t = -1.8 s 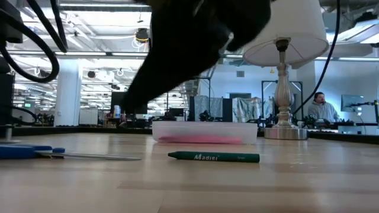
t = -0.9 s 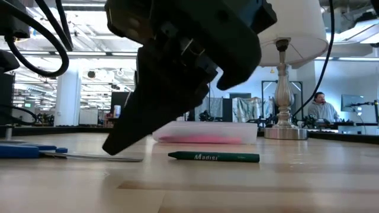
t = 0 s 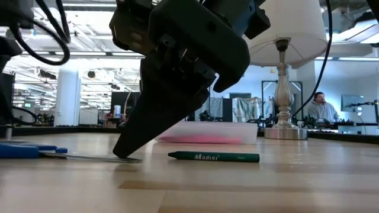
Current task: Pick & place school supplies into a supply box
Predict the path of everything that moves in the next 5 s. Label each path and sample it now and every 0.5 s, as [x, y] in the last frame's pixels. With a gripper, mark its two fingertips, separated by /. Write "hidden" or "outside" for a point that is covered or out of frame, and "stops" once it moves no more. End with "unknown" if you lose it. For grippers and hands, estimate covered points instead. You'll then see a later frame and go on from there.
blue-handled scissors: [53, 153] [53, 153] [55, 152] [54, 151] [54, 151] [53, 150] [52, 150] [41, 152] [37, 153] stops
robot's left gripper: [6, 120]/outside [4, 137]/outside outside outside outside outside outside outside outside outside outside
robot's right gripper: [117, 154]/[119, 153] [111, 151]/[113, 150] [121, 154]/[123, 154] [122, 146]/[125, 144] [113, 142]/[116, 140] [121, 144]/[124, 142] [125, 142]/[128, 141] [120, 134]/[123, 133] [120, 145]/[123, 143] [126, 149]/[128, 146] [125, 149]/[127, 146]

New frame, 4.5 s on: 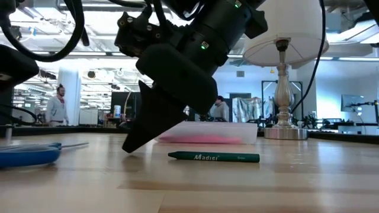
blue-handled scissors: [36, 154] [36, 153] [43, 154] [60, 154] [77, 154] [82, 154] [82, 154] [92, 151] [104, 147] [120, 145] [127, 146]
robot's left gripper: outside outside outside outside [29, 153]/[18, 156] [34, 147]/[21, 150] [73, 136]/[66, 139] [79, 137]/[76, 141] [81, 144]/[79, 148] [77, 148]/[75, 151] [77, 148]/[75, 152]
robot's right gripper: [126, 149]/[128, 146] [125, 149]/[127, 146] [120, 147]/[123, 144] [119, 149]/[122, 145] [138, 127]/[141, 125] [108, 104]/[115, 105] [109, 106]/[117, 108] [85, 93]/[96, 97] [73, 127]/[84, 127] [113, 141]/[120, 138] [149, 145]/[153, 141]

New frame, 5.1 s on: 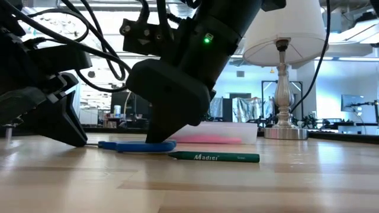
blue-handled scissors: [128, 146] [128, 146] [128, 146] [131, 146] [139, 144] [155, 137] [194, 108] [210, 99] [211, 104] [211, 108] hidden
robot's left gripper: [77, 148]/[75, 152] [77, 148]/[75, 152] [77, 145]/[75, 149] [33, 132]/[27, 134] outside outside outside outside outside stops
robot's right gripper: [150, 146]/[154, 140] [149, 152]/[158, 142] [153, 154]/[157, 151] [160, 156]/[163, 153] [162, 158]/[165, 154] [172, 133]/[174, 130] [216, 99]/[216, 96] [239, 103]/[238, 100] [235, 108]/[234, 105] [232, 103]/[231, 100] [231, 108]/[228, 104]

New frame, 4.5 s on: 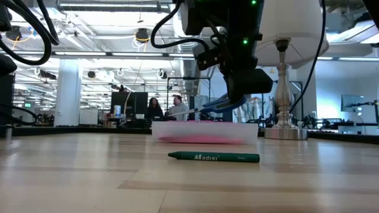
green crayon: [214, 157] [214, 157] [214, 157] [214, 157] [214, 157] [214, 157] [215, 158] [214, 158] [209, 147] [202, 122] hidden
robot's left gripper: outside outside outside outside [8, 124]/outside [10, 125]/[2, 126] stops
robot's right gripper: [232, 103]/[231, 100] [231, 108]/[228, 104] [233, 113]/[230, 107] [225, 92]/[224, 88] [214, 104]/[208, 102] [211, 143]/[208, 138] [224, 167]/[222, 161] [220, 165]/[220, 164] [215, 154]/[215, 154] [213, 117]/[213, 117] [202, 112]/[202, 112]

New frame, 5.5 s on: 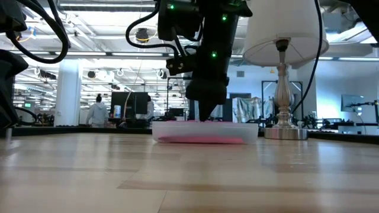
translucent supply box with pink lid: [204, 133] [206, 133] [209, 133] [211, 134] [224, 137] [238, 140] [243, 141] stops
robot's left gripper: [12, 124]/[4, 126] [12, 124]/[4, 126] [12, 124]/[4, 126] [12, 124]/[4, 126] [33, 117]/[28, 119] [78, 112]/[77, 114] [93, 130]/[92, 133] [124, 130]/[125, 132] [134, 133]/[135, 135] [139, 132]/[139, 133] [142, 129]/[143, 131]
robot's right gripper: [202, 120]/[203, 117] [188, 120]/[189, 117] [192, 128]/[192, 125] [195, 130]/[194, 128] [208, 133]/[203, 130] [234, 129]/[224, 124] [231, 22]/[226, 24] [351, 80]/[339, 82] [368, 160]/[364, 155] [355, 166]/[354, 161] [350, 158]/[350, 152]

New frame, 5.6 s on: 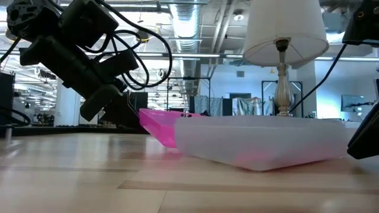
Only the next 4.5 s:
translucent supply box with pink lid: [245, 140] [244, 139] [245, 139] [247, 139] [254, 140] [254, 141] [251, 141] [250, 141] [237, 140] [217, 137]
robot's left gripper: [146, 125]/[146, 127] [145, 125]/[145, 127] [145, 124]/[145, 126] [147, 121]/[146, 123] [140, 124]/[137, 126] [125, 130]/[119, 132] [110, 134]/[102, 135] [136, 136]/[134, 138] [135, 137]/[131, 138] [121, 142]/[116, 142]
robot's right gripper: [346, 153]/[346, 148] [336, 150]/[337, 145] [339, 149]/[340, 144] [342, 150]/[342, 144] [354, 149]/[352, 143] [365, 151]/[360, 143] [352, 151]/[348, 142] [354, 153]/[350, 145] [326, 149]/[323, 141] [309, 145]/[306, 138]

